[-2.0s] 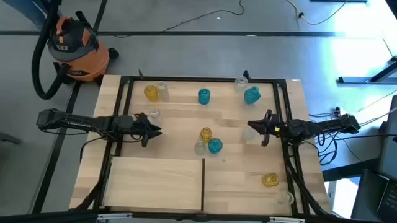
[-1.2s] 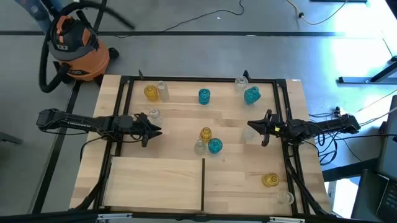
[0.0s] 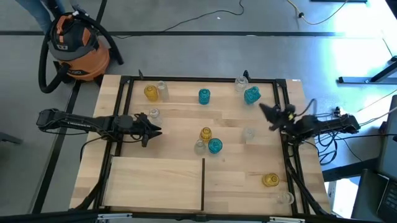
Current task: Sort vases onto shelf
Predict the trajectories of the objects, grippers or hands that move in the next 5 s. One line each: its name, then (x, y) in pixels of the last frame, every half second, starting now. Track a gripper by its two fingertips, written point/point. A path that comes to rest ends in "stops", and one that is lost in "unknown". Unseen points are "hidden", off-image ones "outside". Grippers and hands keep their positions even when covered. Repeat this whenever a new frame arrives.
teal square glass vase: (252, 95) (252, 95) (252, 95) (252, 95) (252, 95) (252, 95) (252, 95) (250, 97) (249, 100) (226, 114) (200, 137)
robot's left gripper: (162, 130)/(162, 133) (162, 128)/(163, 130) (160, 119)/(157, 120) (143, 101)/(139, 105) (139, 83)/(140, 88) (140, 85)/(141, 89) (141, 86)/(141, 90) (141, 86)/(141, 90) (141, 87)/(142, 91) (142, 87)/(143, 90) (144, 89)/(145, 92)
robot's right gripper: (260, 104)/(260, 104) (281, 90)/(281, 90) (267, 83)/(267, 83) (227, 69)/(228, 69) (254, 81)/(263, 78) (259, 84)/(265, 82) (256, 90)/(262, 89) (252, 98)/(255, 97) (256, 100)/(256, 99) (232, 107)/(232, 107) (202, 138)/(202, 138)

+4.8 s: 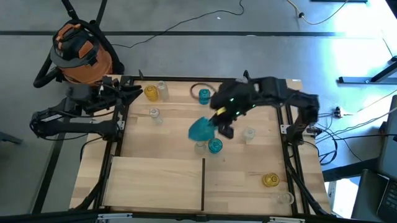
teal square glass vase: (202, 129) (196, 147) (189, 134) (191, 133) (192, 131) (192, 131) (191, 131) (189, 131) (173, 121) (148, 144) (130, 166)
robot's left gripper: (143, 87)/(144, 90) (149, 105)/(148, 109) (164, 133)/(160, 139) (177, 126)/(176, 133) (186, 125)/(185, 139) (190, 121)/(188, 137) (198, 125)/(196, 140) (195, 128)/(194, 141) (180, 118)/(181, 131) (157, 137)/(156, 149) (139, 162)/(137, 176)
robot's right gripper: (209, 124)/(210, 124) (202, 141)/(202, 141) (197, 129)/(197, 129) (199, 127)/(199, 126) (200, 126)/(200, 126) (199, 127)/(199, 127) (195, 126)/(196, 126) (194, 128)/(194, 128) (194, 116)/(194, 112) (205, 111)/(205, 107) (205, 112)/(205, 108)

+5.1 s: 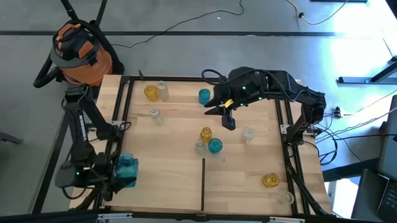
teal square glass vase: (127, 170) (148, 163) (169, 156) (184, 160) (188, 163) (188, 164) (187, 166) (189, 168) stops
robot's left gripper: (138, 165)/(136, 178) (151, 159)/(150, 175) (181, 151)/(177, 166) (195, 157)/(191, 172) (198, 161)/(194, 174) (199, 155)/(196, 174) (199, 160)/(194, 178) (201, 161)/(195, 179) (187, 130)/(185, 148) (144, 135)/(144, 141) (106, 171)/(109, 172)
robot's right gripper: (205, 112)/(205, 108) (203, 110)/(203, 105) (224, 98)/(224, 94) (239, 96)/(240, 92) (241, 97)/(242, 93) (241, 97)/(242, 93) (239, 97)/(240, 92) (236, 98)/(237, 94) (237, 101)/(238, 97) (230, 107)/(230, 103) (225, 122)/(225, 118)

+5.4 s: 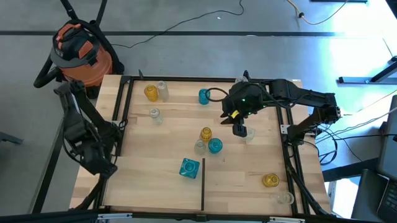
teal square glass vase: (189, 168) (196, 169) (203, 170) (210, 171) (216, 172) (224, 173) (228, 173) stops
wooden shelf board: (155, 183) (162, 183) (168, 184) (175, 185) (181, 186) (188, 187) stops
robot's left gripper: (94, 175)/(94, 175) (104, 176)/(104, 176) (111, 181)/(111, 181) (124, 180)/(124, 180) (129, 183)/(129, 183) (141, 187)/(141, 187) (134, 175)/(134, 175) (142, 122)/(142, 122) (141, 97)/(145, 100) (147, 99)/(152, 103) (151, 105)/(155, 109)
robot's right gripper: (221, 122)/(221, 118) (224, 123)/(224, 119) (225, 123)/(225, 119) (225, 123)/(225, 119) (225, 123)/(225, 119) (225, 123)/(225, 120) (225, 125)/(225, 121) (225, 122)/(224, 118) (221, 116)/(221, 112) (215, 113)/(216, 109) (216, 113)/(216, 110)

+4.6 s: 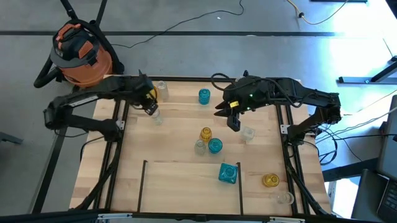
clear glass vase: (156, 116) (156, 116) (155, 117) (151, 120) (151, 121) (151, 121) (151, 121) (151, 121) (151, 121) (151, 121) (152, 124)
robot's left gripper: (147, 101)/(152, 105) (151, 106)/(156, 110) (148, 109)/(152, 113) (145, 110)/(149, 114) (145, 111)/(149, 114) (144, 110)/(148, 114) (143, 111)/(147, 115) (144, 110)/(148, 115) (144, 115)/(148, 119) (147, 119)/(147, 120) (143, 114)/(144, 115)

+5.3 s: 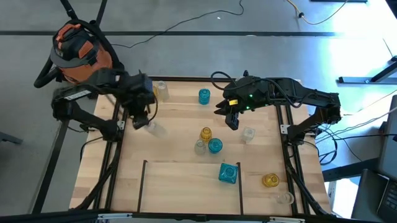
clear glass vase: (155, 129) (152, 157) (154, 170) (156, 173) (156, 174) (155, 173) stops
robot's left gripper: (149, 124)/(149, 125) (144, 158)/(144, 159) (150, 166)/(151, 168) (149, 165)/(151, 170) (148, 165)/(150, 171) (150, 164)/(152, 169) (149, 165)/(151, 170) (150, 163)/(152, 168) (151, 148)/(153, 152) (161, 74)/(165, 78) (165, 81)/(168, 85)

